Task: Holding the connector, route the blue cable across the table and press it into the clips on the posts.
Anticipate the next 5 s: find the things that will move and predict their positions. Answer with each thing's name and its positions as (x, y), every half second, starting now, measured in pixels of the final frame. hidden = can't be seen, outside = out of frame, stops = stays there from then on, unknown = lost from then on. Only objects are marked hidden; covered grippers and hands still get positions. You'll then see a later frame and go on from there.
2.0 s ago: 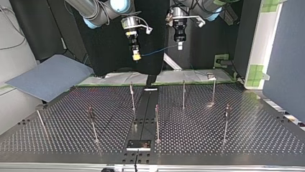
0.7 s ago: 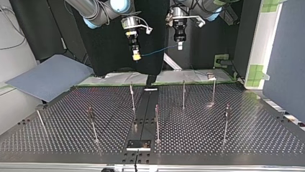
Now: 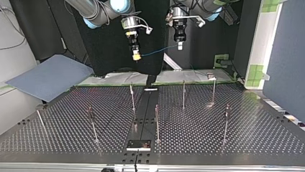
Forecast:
blue cable with connector: (168, 48) (168, 48) (168, 48) (168, 48) (168, 48) (168, 47) (170, 46) (172, 44) (174, 49) (176, 57) (181, 65)
robot's left gripper: (180, 49) (180, 49) (180, 49) (180, 49) (180, 49) (180, 49) (180, 49) (188, 46) (192, 44) (190, 54) (197, 63)
robot's right gripper: (137, 57) (137, 57) (137, 57) (137, 57) (137, 57) (138, 55) (138, 51) (138, 51) (138, 51) (141, 61) (148, 71)

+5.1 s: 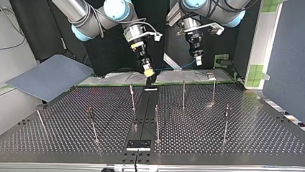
blue cable with connector: (183, 67) (191, 72) (198, 77) (207, 87) (214, 95) (219, 102) (216, 103) (216, 102) (215, 106) (215, 110) (215, 114)
robot's left gripper: (199, 64) (209, 69) (222, 80) (233, 88) (241, 99) (252, 107) (243, 112) (245, 120) (243, 122) stops
robot's right gripper: (149, 72) (158, 77) (162, 79) (166, 89) (171, 95) (171, 103) (171, 102) (172, 105) (169, 109) (169, 114) (164, 125)

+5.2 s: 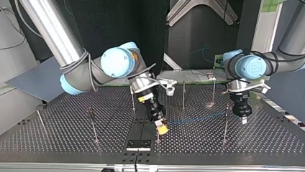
blue cable with connector: (214, 115) (218, 114) (218, 110) (215, 109) (214, 108) (213, 108) (212, 108) (212, 108) (212, 108) (211, 105) (208, 98)
robot's left gripper: (245, 123) (254, 112) (244, 102) (236, 97) (236, 96) (224, 96) (223, 106) (219, 116) (217, 120) (217, 118) (217, 109)
robot's right gripper: (163, 127) (167, 125) (174, 113) (175, 109) (173, 110) (173, 109) (174, 109) (174, 109) (174, 109) (174, 109) (173, 106)

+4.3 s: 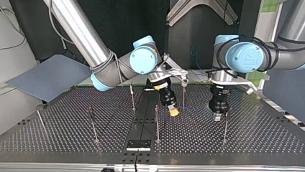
blue cable with connector: (212, 108) (209, 101) (207, 93) (205, 86) (203, 84) (202, 84) (202, 84) (201, 84) (201, 85) (201, 86) (200, 88)
robot's left gripper: (217, 120) (219, 115) (210, 101) (202, 87) (196, 85) (193, 82) (196, 86) (194, 85) (194, 84) (195, 92) (199, 97)
robot's right gripper: (174, 109) (173, 108) (171, 100) (161, 90) (159, 86) (161, 83) (156, 87) (155, 87) (155, 87) (151, 88) (151, 92)

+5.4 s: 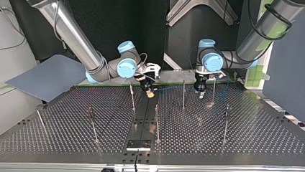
blue cable with connector: (200, 89) (198, 87) (196, 83) (196, 82) (193, 83) (193, 83) (192, 84) stops
robot's left gripper: (199, 95) (197, 93) (196, 83) (179, 77) (174, 81) (172, 88) (170, 94) (168, 97) (170, 100) (171, 98) (171, 97)
robot's right gripper: (151, 92) (150, 92) (149, 94) (148, 94) (144, 95) stops

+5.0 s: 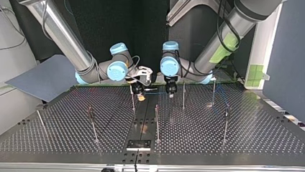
blue cable with connector: (191, 86) (189, 87) (186, 89) (180, 96) (177, 100) (176, 105) (175, 112) (173, 117) (173, 112) (172, 107) (169, 105)
robot's left gripper: (171, 97) (173, 98) (175, 102) (175, 104) (173, 110) (173, 116) (173, 125) (177, 130) (176, 120) (175, 113) (174, 100)
robot's right gripper: (142, 95) (140, 100) (136, 107) (124, 113) (125, 112) (123, 112) (118, 114) (116, 119) (118, 119) (117, 119) (108, 121)

